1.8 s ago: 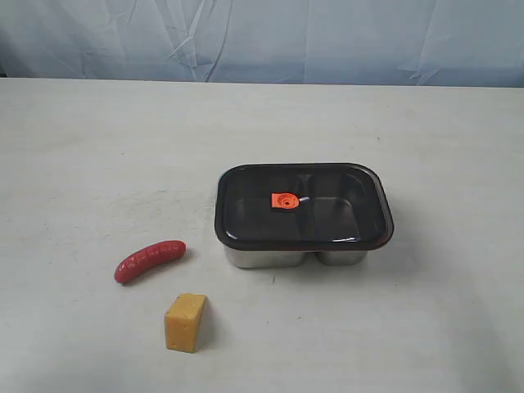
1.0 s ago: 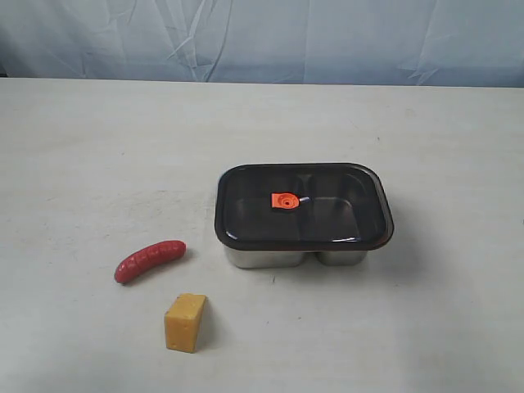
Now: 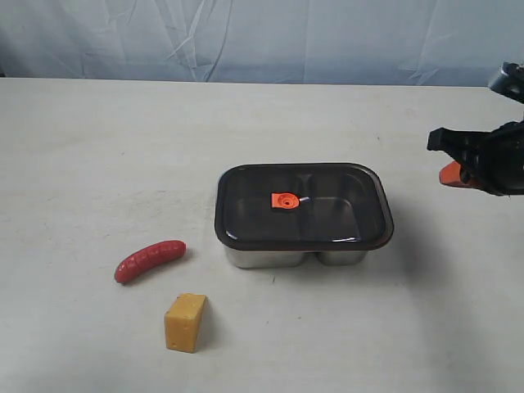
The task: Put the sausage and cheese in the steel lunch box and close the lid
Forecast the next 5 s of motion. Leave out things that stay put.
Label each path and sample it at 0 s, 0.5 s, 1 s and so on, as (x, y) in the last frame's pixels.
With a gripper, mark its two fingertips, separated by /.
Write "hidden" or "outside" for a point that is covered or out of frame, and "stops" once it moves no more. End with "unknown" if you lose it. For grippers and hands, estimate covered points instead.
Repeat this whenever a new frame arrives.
dark transparent lid with orange valve: (304, 206) (304, 206) (304, 206) (304, 206) (302, 206) (301, 202) (308, 187) (381, 193) (465, 211) (511, 228) (511, 228)
robot's right gripper: (446, 176)/(446, 176) (412, 184)/(413, 184) (394, 172)/(434, 190) (376, 202)/(409, 222) (373, 207)/(387, 216) (378, 199)/(383, 202) (385, 171)/(390, 173) (392, 101)/(395, 103) (473, 43)/(473, 43) (495, 165)/(495, 165) (466, 261)/(466, 261)

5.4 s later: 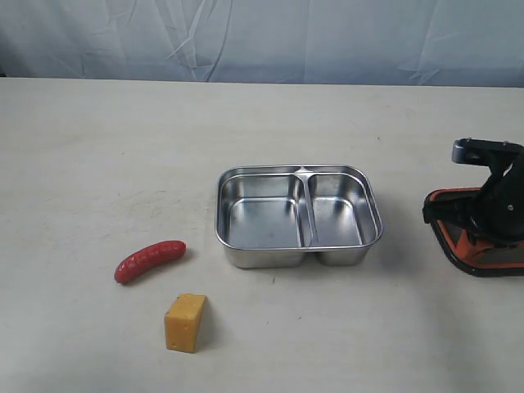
yellow cheese wedge: (185, 323) (185, 323) (185, 323) (185, 323) (185, 323) (185, 323) (185, 323) (254, 268) (369, 178) (352, 208) (348, 214)
robot's right gripper: (461, 254)/(461, 254) (426, 197)/(426, 197) (217, 257)/(247, 240) (146, 318)/(188, 300) (154, 332)/(198, 319) (150, 326)/(199, 318) (145, 335)/(211, 325) (166, 327)/(206, 316) (345, 185)/(381, 177) (335, 213)/(365, 203) (314, 223)/(374, 207)

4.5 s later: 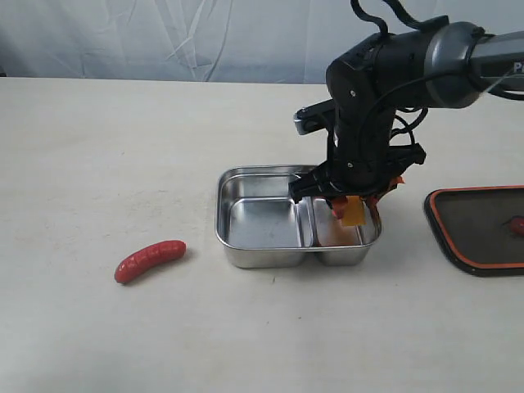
yellow cheese wedge: (352, 208) (348, 214) (343, 220) stops
red sausage: (150, 260) (150, 260) (150, 260) (150, 260) (150, 260) (169, 215) (205, 176) (274, 212) (279, 229) stops
robot's right gripper: (335, 213)/(365, 203) (314, 223)/(374, 207) (174, 198)/(226, 152) (153, 280)/(175, 217) (150, 293)/(168, 233) (148, 282)/(158, 258) (238, 191)/(258, 173) (270, 226)/(294, 208) (373, 184)/(394, 170) (470, 263)/(494, 255) (458, 271)/(489, 259)

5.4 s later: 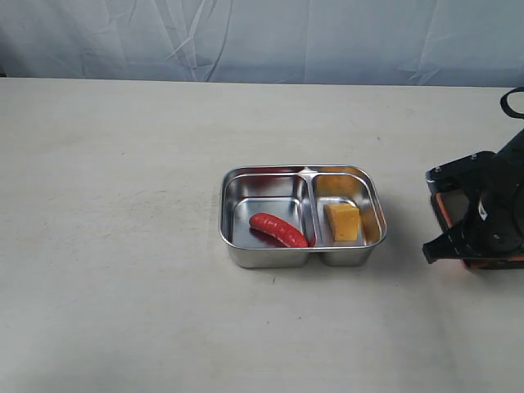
dark transparent lid with orange valve: (513, 225) (521, 242) (519, 244) (516, 243) (513, 240) (510, 224) (511, 172) (506, 145) (507, 151) (491, 171) (477, 157)
robot's left gripper: outside outside outside outside outside outside outside outside outside (13, 216)/(13, 217) outside
robot's right gripper: (465, 267)/(494, 259) (477, 258)/(478, 258) (466, 254)/(466, 254) (457, 236)/(470, 235) (425, 232)/(462, 233) (441, 241)/(453, 241) (446, 156)/(460, 158) (426, 131)/(439, 132) (460, 138)/(472, 137) (434, 108)/(442, 114) (435, 81)/(441, 91)

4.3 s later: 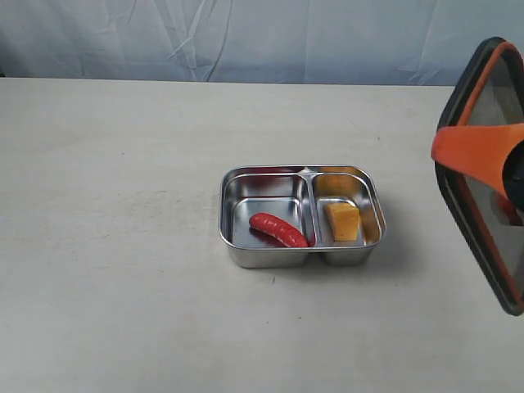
dark transparent lid with orange valve: (496, 176) (483, 162) (469, 149) (455, 135) (435, 131) (415, 128) (418, 127) (415, 127) (381, 122) (338, 107) (311, 97)
robot's left gripper: outside outside outside (139, 108)/(143, 122) (298, 180)/(326, 224) (351, 190)/(390, 228) (388, 182)/(432, 220) (395, 185)/(409, 196) (325, 172)/(334, 184) (263, 134)/(272, 146) (235, 114)/(244, 127)
robot's right gripper: (432, 143)/(443, 146) (435, 84)/(441, 93) (430, 86)/(435, 96) (445, 33)/(446, 48) (379, 78)/(385, 90) (380, 32)/(385, 46) (367, 42)/(372, 55) (363, 54)/(365, 58) (361, 111)/(362, 112) (344, 123)/(387, 165) (385, 76)/(402, 116)

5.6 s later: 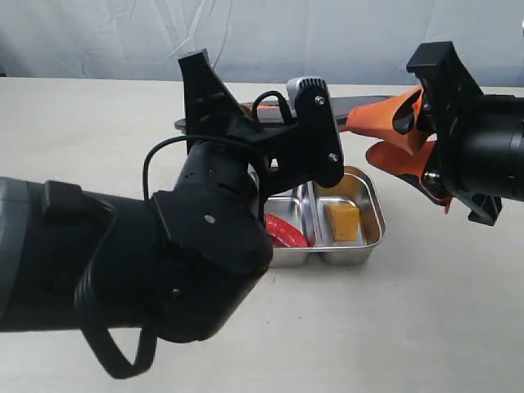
dark transparent lid with orange valve: (288, 116) (290, 140) (284, 146) (277, 153) (277, 166) (279, 177) (293, 184) (296, 190) (301, 209) (295, 214) (295, 214)
robot's left gripper: (237, 113)/(243, 128) (260, 143)/(265, 157) (262, 147)/(266, 161) (266, 166)/(271, 180) (289, 186)/(305, 225) (267, 180)/(286, 217) (296, 202)/(310, 231) (262, 209)/(276, 235) (202, 172)/(224, 192) (195, 205)/(216, 222) (165, 190)/(186, 207)
robot's right gripper: (352, 117)/(372, 152) (360, 100)/(377, 138) (362, 125)/(369, 138) (362, 140)/(367, 146) (359, 151)/(363, 154) (365, 145)/(369, 148) (380, 162)/(385, 165) (384, 178)/(388, 182) (394, 219)/(400, 222) (399, 218)/(399, 218) (398, 213)/(398, 213)

